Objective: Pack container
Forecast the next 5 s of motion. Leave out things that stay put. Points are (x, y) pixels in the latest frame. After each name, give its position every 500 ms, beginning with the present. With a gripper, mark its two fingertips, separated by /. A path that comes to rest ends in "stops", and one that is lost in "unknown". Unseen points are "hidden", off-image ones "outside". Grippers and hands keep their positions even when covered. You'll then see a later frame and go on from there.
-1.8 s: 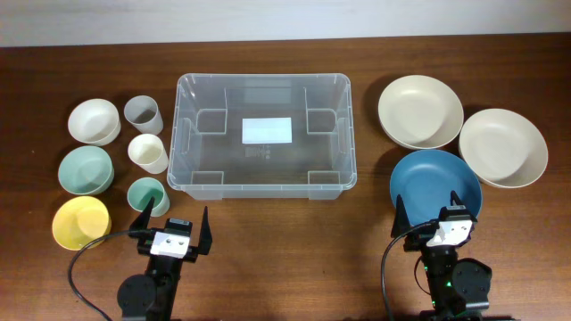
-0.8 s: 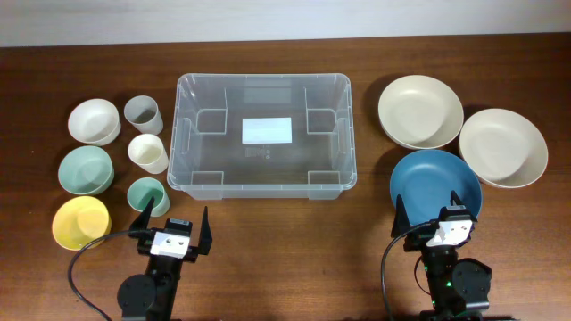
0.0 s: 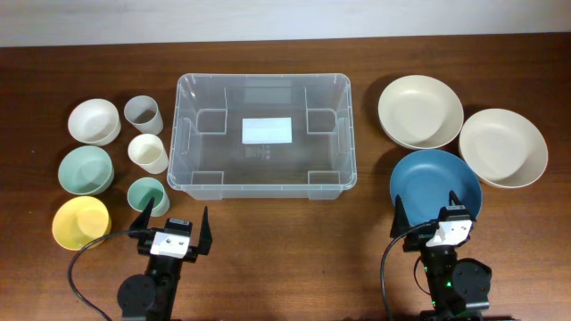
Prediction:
robot's right gripper: (399, 197)/(445, 194) (405, 196)/(450, 196) (472, 215)/(526, 234) (495, 239)/(529, 283) (459, 180)/(506, 214) (480, 186)/(515, 227) (463, 194)/(495, 227) (455, 200)/(486, 229) (446, 204)/(474, 232) (456, 215)/(462, 221) (454, 225)/(454, 225)

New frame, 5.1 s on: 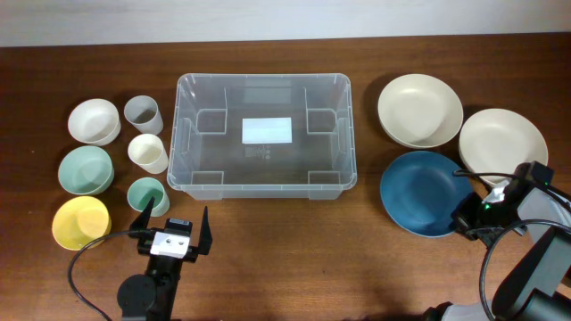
blue plate: (426, 193) (442, 164) (451, 76) (271, 85) (243, 119) (241, 137) (233, 144) (237, 147) stops
robot's right gripper: (450, 227)/(450, 227) (469, 199)/(469, 199) (474, 113)/(474, 113) (315, 106)/(315, 106) (283, 135)/(283, 135) (279, 151)/(279, 151) (272, 158)/(272, 158) (269, 158)/(274, 160) (260, 153)/(284, 161) (313, 69)/(353, 85) (488, 87)/(517, 127)

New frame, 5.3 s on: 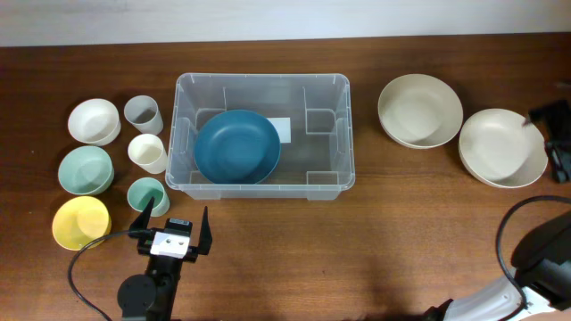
cream plate: (503, 148) (503, 148) (503, 148) (503, 148) (522, 162) (548, 128) (418, 84) (283, 95) (237, 126) (238, 129) (235, 135)
robot's right gripper: (525, 130)/(542, 173) (502, 162)/(517, 201) (498, 165)/(510, 202) (499, 175)/(506, 194) (519, 200)/(519, 200) outside (426, 85)/(426, 85) (285, 122)/(285, 122) (278, 131)/(278, 131) (277, 133)/(278, 133) (272, 136)/(275, 136)

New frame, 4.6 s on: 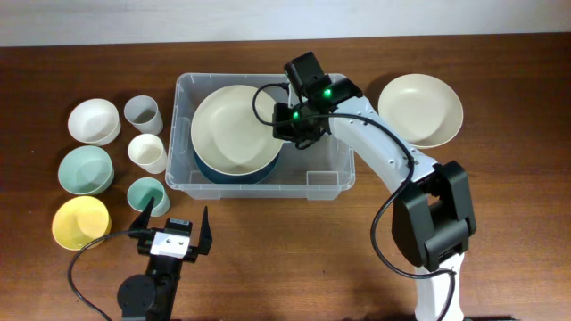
cream plate: (238, 130) (235, 136) (237, 141) (238, 143) stops
robot's right gripper: (276, 134)/(277, 134) (271, 136)/(274, 137) (268, 138)/(274, 138) (267, 137)/(275, 139) (262, 136)/(280, 139) (276, 127)/(297, 132) (374, 58)/(412, 74) (461, 100)/(493, 132) (429, 123)/(458, 153) (422, 128)/(448, 156) (426, 131)/(443, 149)

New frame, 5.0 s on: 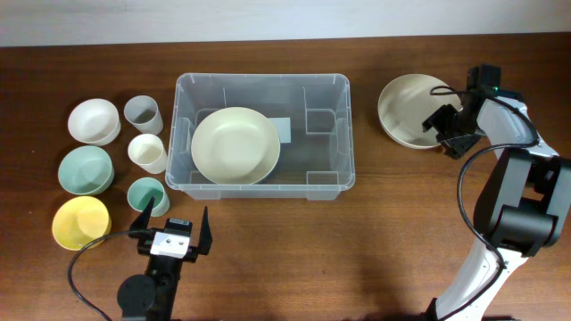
cream plate: (420, 111) (412, 106) (423, 80) (378, 32) (306, 86) (234, 141) stops
robot's right gripper: (426, 131)/(443, 149) (434, 137)/(434, 137) (451, 105)/(451, 105) (398, 62)/(398, 62) (292, 120)/(292, 120) (276, 137)/(276, 137) (273, 136)/(276, 136) (272, 136)/(274, 136) (259, 136)/(280, 140) (288, 124)/(317, 128) (465, 80)/(516, 106)

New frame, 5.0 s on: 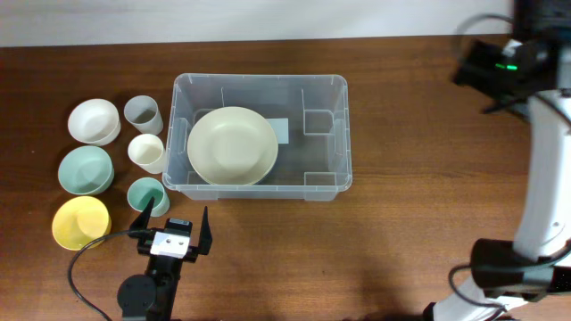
robot's left gripper: (154, 199)/(203, 208) (154, 199)/(203, 208) (154, 199)/(203, 208) (154, 199)/(203, 208) (129, 191)/(186, 194) (41, 71)/(127, 74) (17, 88)/(85, 79) (20, 152)/(61, 121) (52, 181)/(86, 150) (59, 193)/(91, 163) (51, 197)/(79, 168)
robot's right gripper: (465, 80)/(516, 106) (500, 144)/(542, 176) (486, 150)/(524, 182) stops

